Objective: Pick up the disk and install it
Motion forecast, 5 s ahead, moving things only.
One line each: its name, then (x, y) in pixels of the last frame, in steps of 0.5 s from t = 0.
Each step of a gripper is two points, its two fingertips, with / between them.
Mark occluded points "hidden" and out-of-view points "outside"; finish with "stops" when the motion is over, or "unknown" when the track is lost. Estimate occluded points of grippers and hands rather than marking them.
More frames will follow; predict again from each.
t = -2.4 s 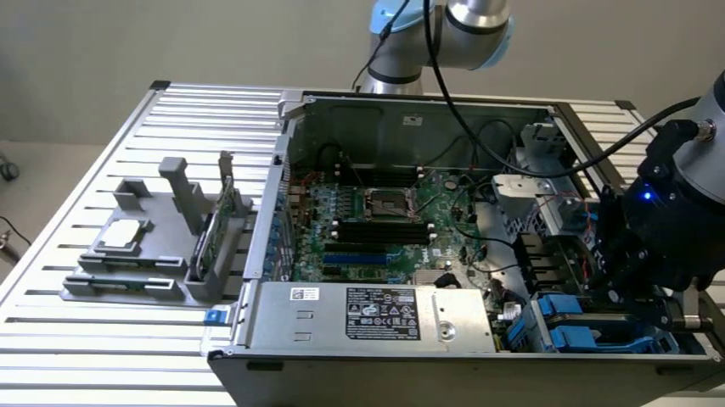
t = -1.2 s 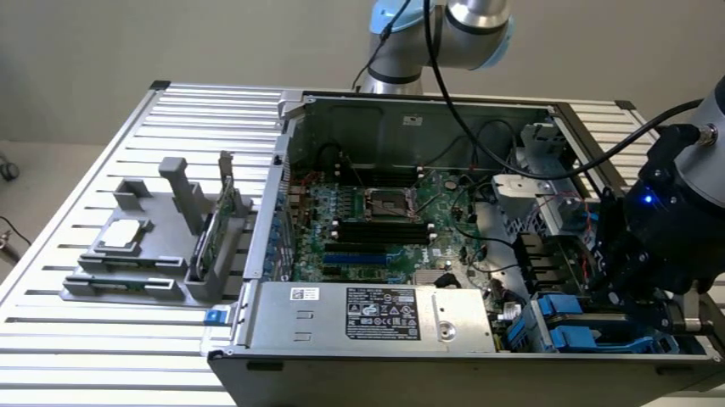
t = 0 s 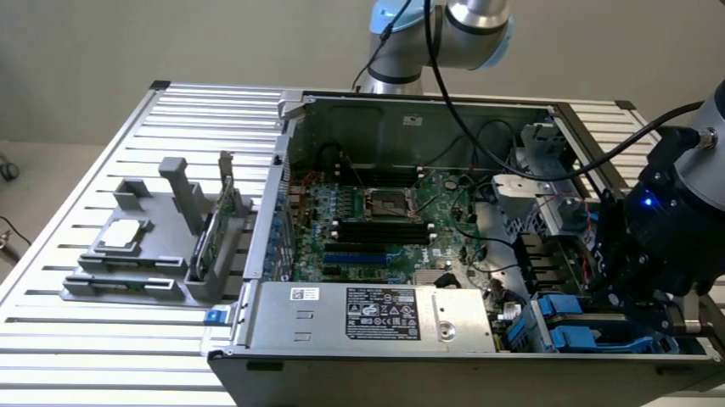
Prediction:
gripper: (601, 303)/(598, 297) (601, 304)/(598, 297) (601, 305)/(598, 299) (601, 306)/(599, 299) (600, 307)/(598, 300) (600, 308)/(597, 302) (600, 309)/(597, 302) (604, 311)/(598, 296) (602, 308)/(596, 292) (596, 304)/(590, 288) (595, 301)/(590, 285)

